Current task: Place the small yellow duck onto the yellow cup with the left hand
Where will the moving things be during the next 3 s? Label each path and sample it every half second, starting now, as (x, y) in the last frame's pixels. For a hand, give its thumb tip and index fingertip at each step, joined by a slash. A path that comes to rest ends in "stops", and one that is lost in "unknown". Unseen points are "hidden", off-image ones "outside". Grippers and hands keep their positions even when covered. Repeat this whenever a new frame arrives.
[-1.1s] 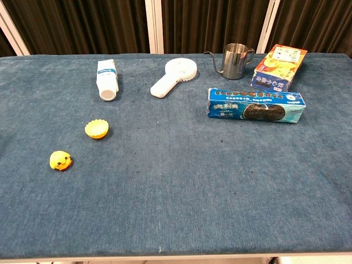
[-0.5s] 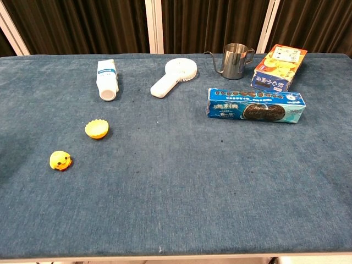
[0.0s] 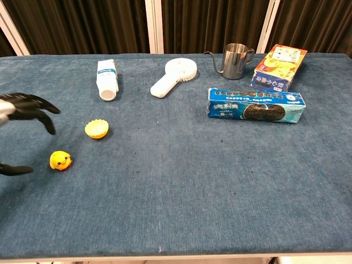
small yellow duck: (61, 161) (61, 161) (61, 159) (77, 133) (96, 122) (95, 125) (96, 127)
left robot hand: (31, 170)/(53, 133) (52, 168)/(67, 144) (53, 167)/(64, 149) (70, 141)/(81, 124) (90, 129)/(99, 113) (87, 128)/(97, 112) (79, 116)/(92, 97)

